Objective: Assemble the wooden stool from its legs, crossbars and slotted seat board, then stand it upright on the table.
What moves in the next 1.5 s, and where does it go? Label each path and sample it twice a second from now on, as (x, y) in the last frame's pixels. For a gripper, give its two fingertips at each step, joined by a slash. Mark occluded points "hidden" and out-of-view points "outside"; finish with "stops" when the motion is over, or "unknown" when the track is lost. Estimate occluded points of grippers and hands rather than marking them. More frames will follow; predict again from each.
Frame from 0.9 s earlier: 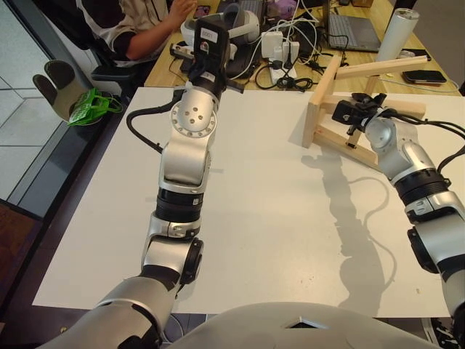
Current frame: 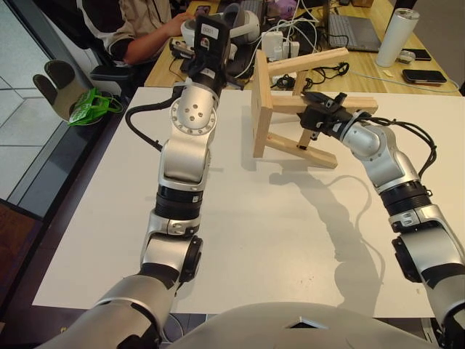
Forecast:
wooden stool: (297, 108) (280, 110) (266, 113) (267, 116)
left gripper: (209, 40)/(218, 41) (175, 45)/(185, 45) (152, 55)/(163, 54) (169, 79)/(179, 76)
right gripper: (297, 113)/(302, 93) (296, 122)/(308, 110) (295, 130)/(313, 125) (296, 136)/(314, 129)

